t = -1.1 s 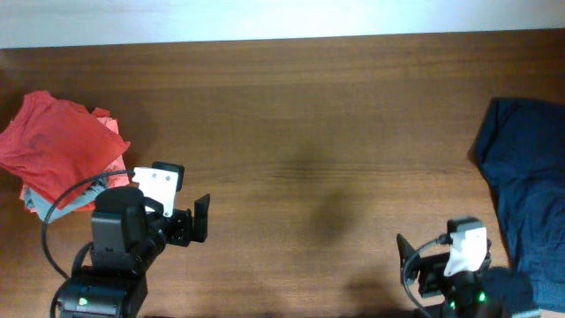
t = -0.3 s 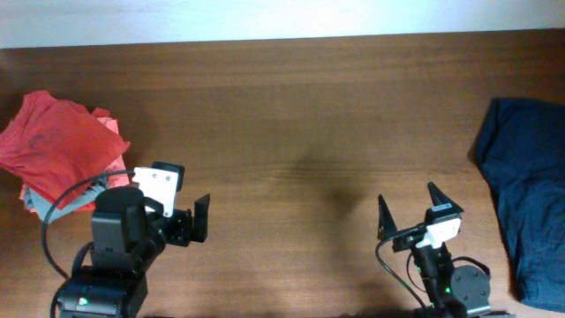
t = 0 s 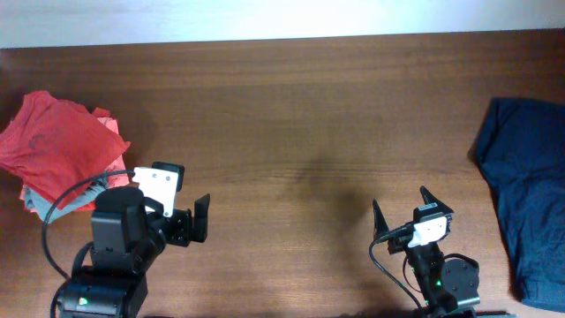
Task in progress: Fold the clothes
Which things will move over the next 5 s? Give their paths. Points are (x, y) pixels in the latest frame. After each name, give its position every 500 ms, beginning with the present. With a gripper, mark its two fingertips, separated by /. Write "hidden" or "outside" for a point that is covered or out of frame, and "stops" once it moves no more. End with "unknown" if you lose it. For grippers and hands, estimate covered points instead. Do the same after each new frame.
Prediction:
robot's left gripper: (155, 188)/(204, 195) (155, 188)/(204, 195) (155, 188)/(204, 195) (137, 210)/(189, 213) (129, 201)/(180, 197) (139, 203)/(188, 201) stops

